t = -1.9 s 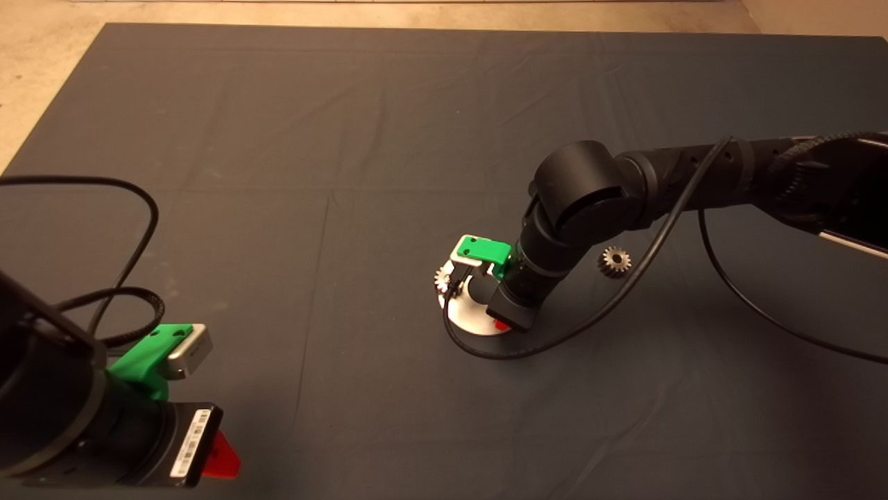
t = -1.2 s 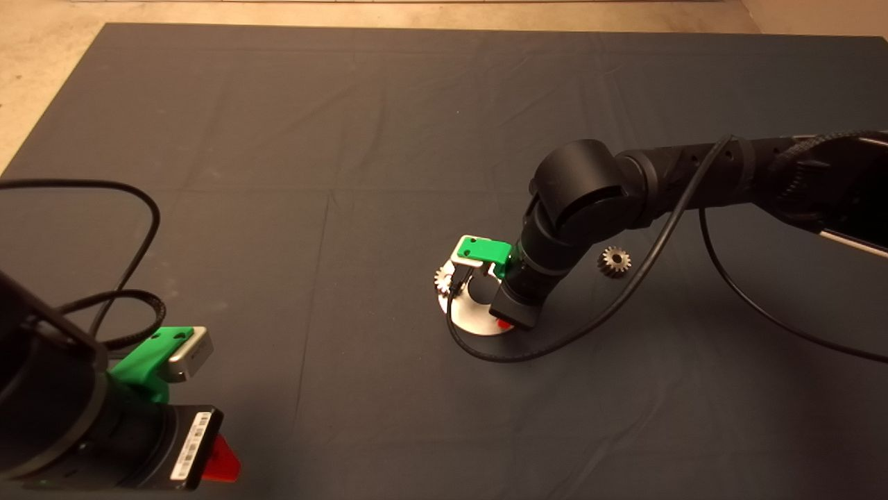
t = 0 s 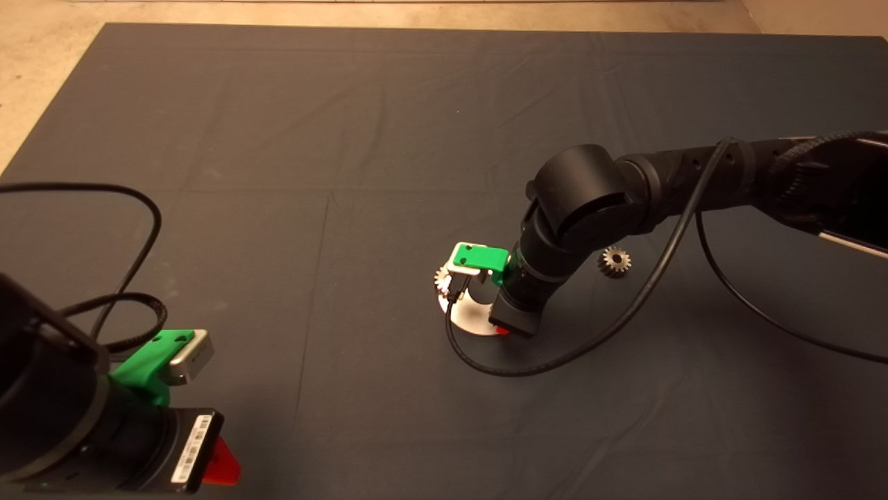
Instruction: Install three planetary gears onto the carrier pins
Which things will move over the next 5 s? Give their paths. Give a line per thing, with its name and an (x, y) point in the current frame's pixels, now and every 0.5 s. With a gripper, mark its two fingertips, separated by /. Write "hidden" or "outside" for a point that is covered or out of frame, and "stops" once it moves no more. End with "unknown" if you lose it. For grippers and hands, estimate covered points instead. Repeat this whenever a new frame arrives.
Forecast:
robot's right gripper: (500, 327)/(508, 304) (500, 321)/(508, 298) (499, 328)/(507, 304) (502, 324)/(509, 301) (503, 321)/(510, 298) (503, 324)/(510, 300) (503, 332)/(510, 308) (503, 332)/(510, 308) (503, 334)/(511, 306) (504, 338)/(513, 303) (559, 303)/(573, 266)

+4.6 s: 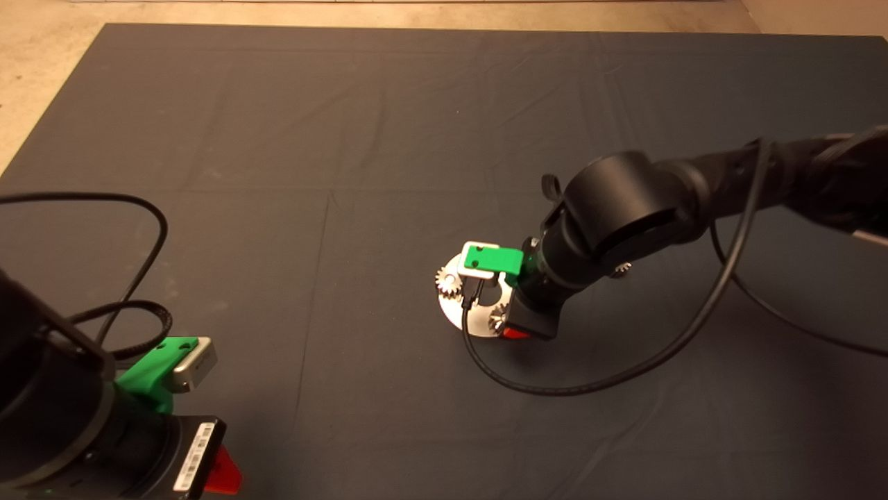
robot's right gripper: (506, 334)/(515, 296) (584, 294)/(601, 258) (606, 315)/(629, 277) (608, 313)/(637, 275) (608, 308)/(642, 268) (611, 286)/(648, 250) (606, 281)/(644, 247) (606, 283)/(642, 248) (613, 278)/(646, 247) stops

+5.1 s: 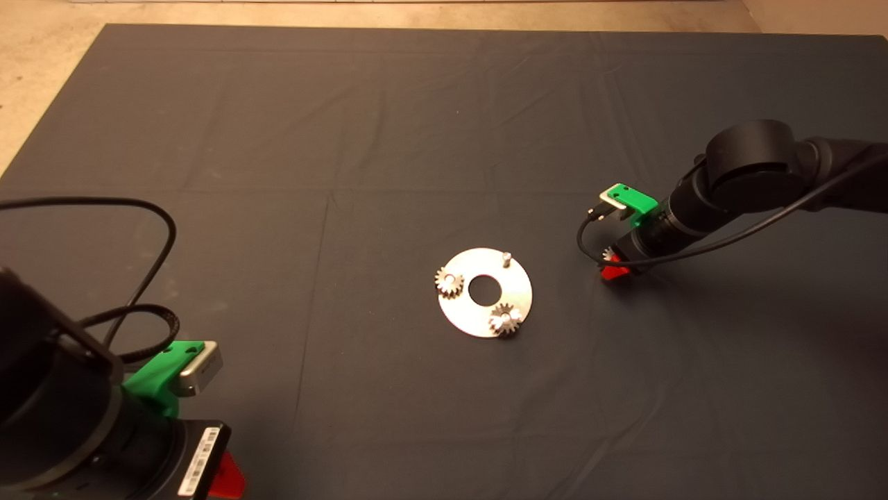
robot's right gripper: (608, 273)/(638, 253) (611, 270)/(639, 253) (616, 269)/(640, 254) (617, 268)/(638, 255) (615, 264)/(632, 254) (615, 269)/(632, 259) (617, 270)/(630, 262) (615, 271)/(628, 263) (612, 271)/(626, 262) (598, 263)/(617, 250) (599, 271)/(617, 258)

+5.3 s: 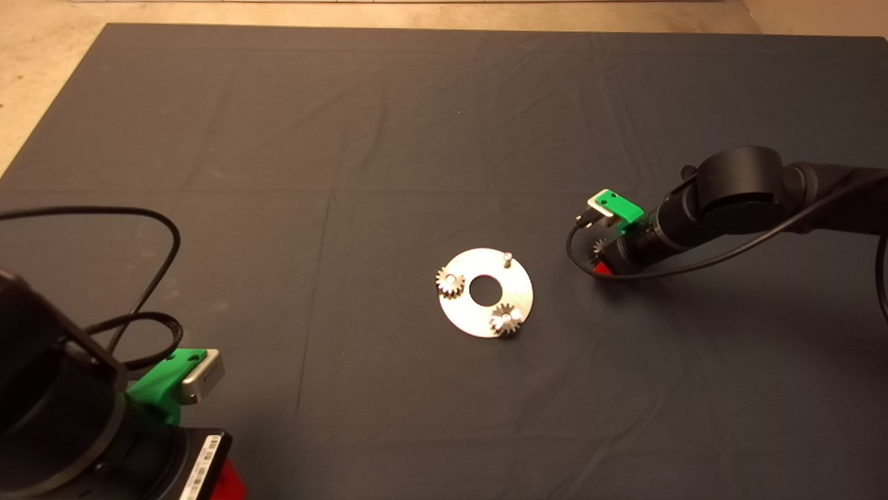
robot's right gripper: (599, 271)/(617, 258) (598, 271)/(616, 258) (598, 271)/(619, 256) (597, 269)/(618, 254) (598, 260)/(620, 245) (598, 258)/(619, 244) (588, 251)/(608, 239) (590, 252)/(610, 239) (596, 256)/(613, 245) (597, 256)/(613, 245) (603, 263)/(619, 250)

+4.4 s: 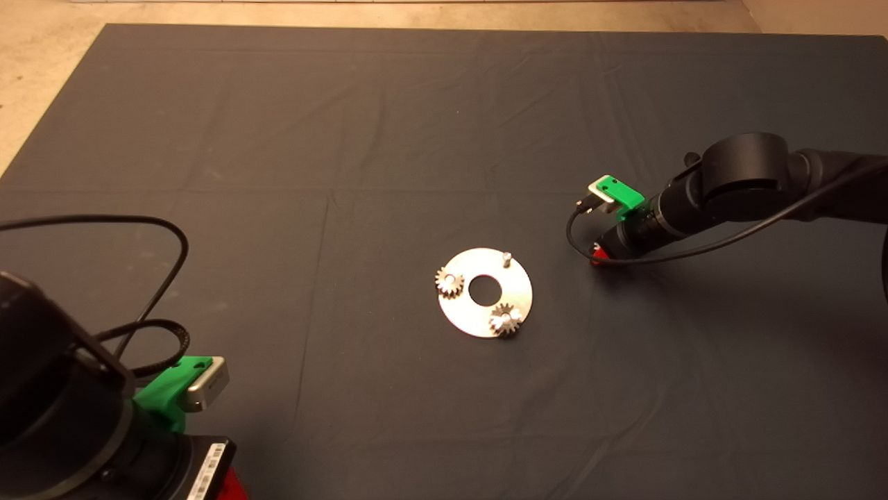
small silver gear: (605, 254) (610, 256) (588, 245) (561, 238) (542, 239) (528, 247) (522, 258) (514, 261) stops
robot's right gripper: (597, 256)/(613, 245) (599, 262)/(615, 251) (598, 226)/(615, 212) (558, 239)/(575, 223) (539, 240)/(556, 226) (520, 240)/(538, 227) (514, 257)/(531, 245) (506, 259)/(524, 246) (499, 260)/(516, 247) (500, 265)/(517, 250) (505, 259)/(523, 245)

